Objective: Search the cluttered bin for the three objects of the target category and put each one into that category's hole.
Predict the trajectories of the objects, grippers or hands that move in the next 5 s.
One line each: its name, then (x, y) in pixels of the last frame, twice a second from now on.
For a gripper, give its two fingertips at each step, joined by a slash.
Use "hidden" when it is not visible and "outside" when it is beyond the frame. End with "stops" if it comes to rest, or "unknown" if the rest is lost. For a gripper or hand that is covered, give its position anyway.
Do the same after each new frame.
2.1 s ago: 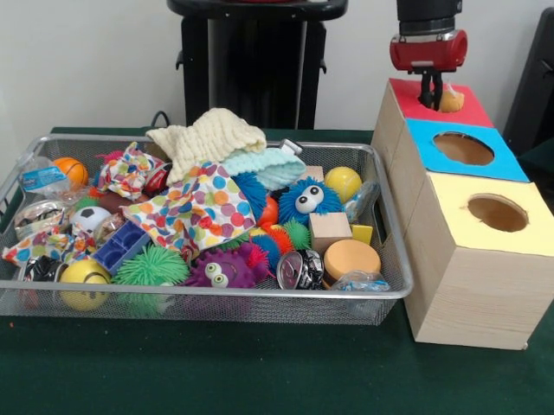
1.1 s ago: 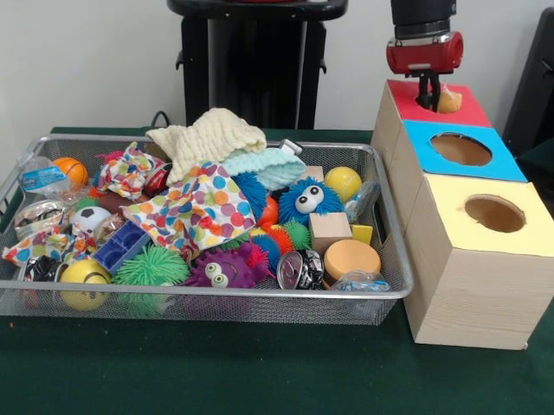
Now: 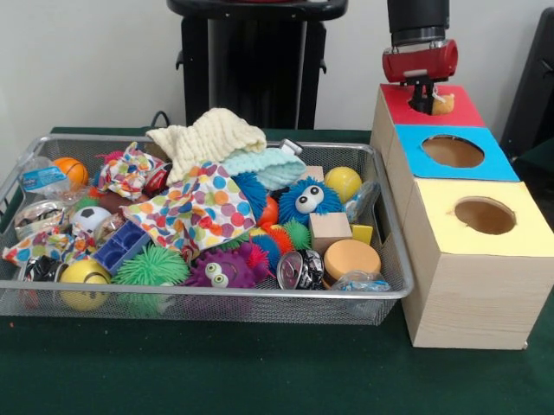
orange wrapped snack: (442, 103) (442, 103) (442, 103) (441, 102) (441, 102) (441, 102) (439, 102) (437, 101) (428, 104) hidden hidden
gripper: (420, 125)/(420, 125) (420, 125)/(420, 125) (420, 123)/(420, 123) (418, 120)/(418, 120) (419, 119)/(419, 119) (419, 119)/(419, 119) (415, 123)/(415, 123) (413, 113)/(413, 113) (395, 87)/(395, 87) (348, 49)/(348, 49) (349, 44)/(349, 44)

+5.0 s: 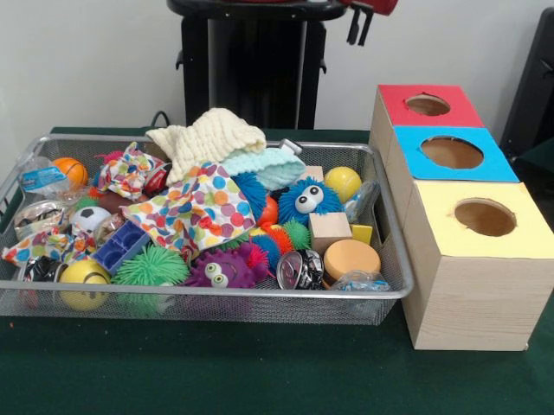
gripper: (353, 43)/(353, 43) (398, 29)/(398, 29) (423, 36)/(423, 36) (433, 35)/(433, 35) (441, 39)/(441, 39) (453, 36)/(453, 36) (468, 36)/(462, 35) (484, 39)/(458, 34) (478, 38)/(452, 33) (430, 47)/(406, 42) (389, 48)/(366, 43)

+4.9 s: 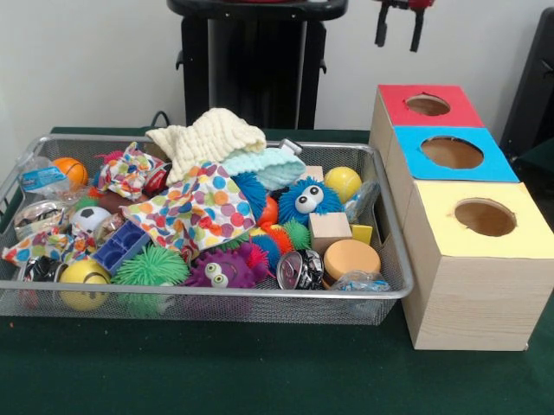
gripper: (402, 50)/(378, 45) (381, 50)/(358, 45) (384, 62)/(362, 61) (371, 65)/(350, 64) (368, 63)/(346, 62) (378, 61)/(355, 61) (380, 53)/(356, 51) (378, 46)/(355, 44) (380, 46)/(357, 44) (361, 53)/(339, 50) (342, 57)/(321, 57)

